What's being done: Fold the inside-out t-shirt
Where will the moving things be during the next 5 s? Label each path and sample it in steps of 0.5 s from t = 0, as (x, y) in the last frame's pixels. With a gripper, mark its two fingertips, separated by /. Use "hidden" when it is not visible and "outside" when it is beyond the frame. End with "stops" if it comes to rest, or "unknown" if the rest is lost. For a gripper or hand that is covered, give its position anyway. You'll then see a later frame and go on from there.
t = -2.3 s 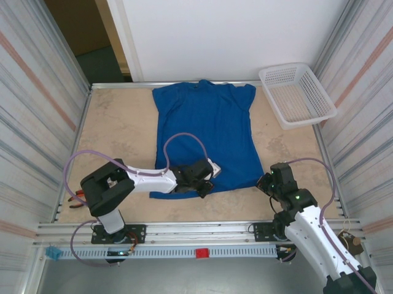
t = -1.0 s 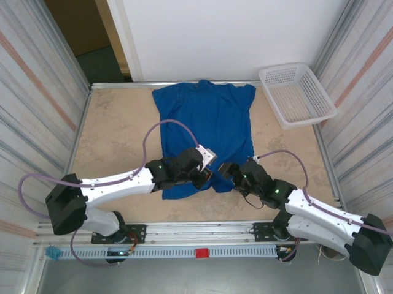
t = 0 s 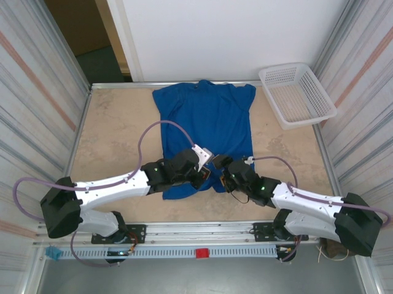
robot's left gripper: (208, 172)/(208, 172) (205, 172)/(208, 175) (202, 172)/(212, 181) (195, 167)/(206, 175) (172, 160)/(186, 164) (169, 164)/(183, 168) (169, 165)/(183, 169) (174, 168)/(187, 174) (191, 166)/(203, 173) (195, 164)/(203, 168) (204, 158)/(204, 158)
robot's right gripper: (214, 161)/(221, 175) (213, 156)/(213, 156) (214, 155)/(214, 155) (217, 155)/(219, 159) (205, 160)/(215, 174) (195, 157)/(204, 170) (198, 157)/(200, 161) (200, 149)/(200, 149) (202, 153)/(202, 153) (206, 152)/(206, 152) (212, 152)/(214, 155)

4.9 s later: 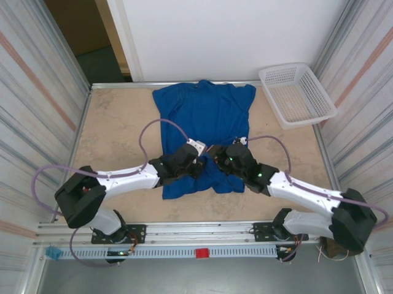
blue t-shirt: (204, 135) (206, 133) (209, 141) (212, 142) (212, 142) (208, 142) (203, 142) (200, 142) (198, 142) (202, 142) (211, 142)
robot's left gripper: (201, 163)/(201, 163) (208, 153)/(208, 153) (217, 148)/(217, 148) (221, 151)/(221, 151) (228, 146)/(228, 147) (246, 139)/(246, 139) (247, 136)/(247, 136) (245, 133)/(245, 133) (226, 119)/(227, 120) (171, 95)/(171, 95) (153, 111)/(162, 105)
robot's right gripper: (209, 150)/(212, 154) (211, 176)/(211, 176) (200, 168)/(200, 168) (200, 152)/(200, 152) (208, 144)/(208, 144) (201, 139)/(204, 141) (193, 133)/(206, 142) (200, 139)/(210, 146) (204, 144)/(204, 144) (189, 138)/(189, 138) (197, 115)/(197, 115)

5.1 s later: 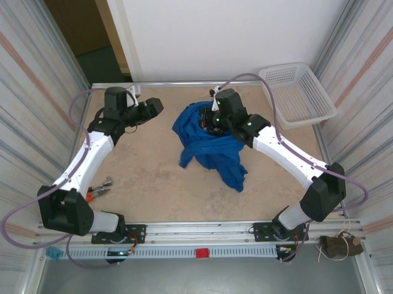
blue t-shirt: (212, 142) (210, 124) (213, 130) (213, 134) (207, 135) (208, 160) (207, 161) (207, 161) (210, 158) (220, 143) (219, 143)
robot's left gripper: (153, 111)/(163, 106) (201, 135)/(215, 139) (174, 115)/(189, 115) (197, 114)/(204, 116) (180, 98)/(180, 98) (168, 136)/(177, 134) (153, 135)/(165, 133) (149, 139)/(162, 135) (151, 139)/(163, 136) (183, 130)/(196, 132) (198, 127)/(210, 130)
robot's right gripper: (199, 114)/(199, 114) (207, 97)/(207, 97) (212, 95)/(212, 95) (211, 106)/(211, 106) (214, 110)/(214, 110) (224, 67)/(224, 67) (196, 147)/(210, 144) (188, 150)/(204, 137) (206, 130)/(206, 130) (218, 105)/(218, 105) (214, 107)/(214, 107)

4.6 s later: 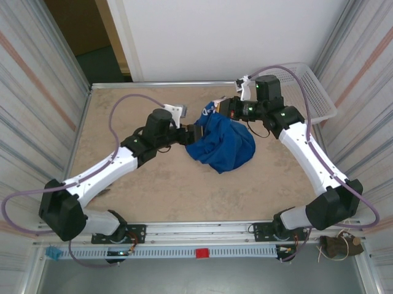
blue t-shirt: (222, 140) (218, 144) (205, 143) (192, 140) (197, 140) (198, 139) (203, 131) (207, 135) (209, 136) (209, 126) (206, 97)
robot's left gripper: (188, 127)/(201, 129) (202, 127)/(209, 129) (194, 104)/(194, 104) (200, 104)/(200, 104) (198, 104)/(198, 104) (198, 104)/(198, 104) (172, 114)/(172, 114) (163, 115)/(171, 113) (191, 118)/(202, 123) (197, 86)/(197, 86) (182, 77)/(182, 77)
robot's right gripper: (216, 108)/(216, 108) (214, 107)/(214, 107) (236, 108)/(243, 114) (216, 120)/(228, 119) (224, 140)/(235, 142) (208, 139)/(213, 140) (236, 90)/(236, 90) (234, 95)/(234, 95) (231, 95)/(231, 95) (258, 75)/(258, 75) (255, 84)/(255, 84)

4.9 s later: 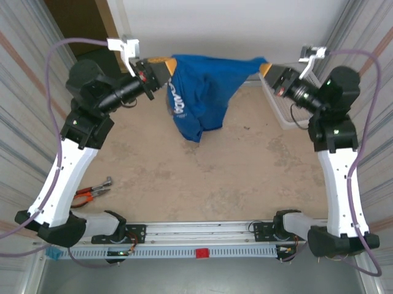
blue t-shirt: (205, 90) (211, 126) (212, 148) (212, 148) (209, 146) (206, 146) (202, 145) (202, 148) (203, 150) stops
robot's left gripper: (176, 61)/(176, 61) (183, 90)/(185, 90) (180, 140)/(191, 139) (200, 152)/(213, 158) (196, 138)/(196, 138) (193, 137)/(193, 137) (175, 132)/(175, 132) (172, 135)/(180, 132) (184, 131)/(195, 135) (204, 140)/(204, 140) (197, 124)/(197, 124)
robot's right gripper: (264, 66)/(264, 66) (251, 95)/(251, 95) (253, 133)/(258, 137) (241, 151)/(253, 156) (225, 159)/(238, 163) (199, 143)/(213, 145) (205, 142)/(206, 142) (211, 133)/(211, 133) (211, 134)/(211, 134) (212, 138)/(213, 138) (215, 140)/(221, 141)

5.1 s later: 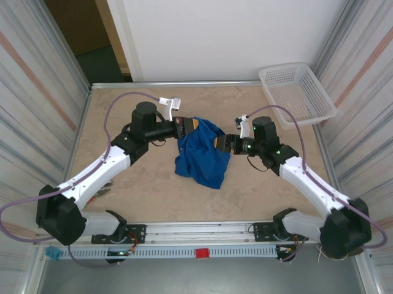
robot's left gripper: (197, 123)/(197, 123) (199, 118)/(199, 118) (184, 115)/(189, 112) (189, 134)/(199, 137) (201, 132)/(205, 134) (201, 117)/(201, 117) (200, 120)/(200, 120) (199, 122)/(199, 122) (196, 122)/(196, 122) (194, 120)/(194, 120) (197, 123)/(197, 123)
robot's right gripper: (215, 142)/(223, 142) (206, 136)/(212, 135) (208, 130)/(208, 130) (209, 130)/(209, 130) (210, 133)/(210, 133) (221, 133)/(229, 134) (207, 133)/(218, 130) (211, 123)/(212, 123) (207, 130)/(207, 129) (208, 126)/(211, 126) (199, 126)/(203, 125)

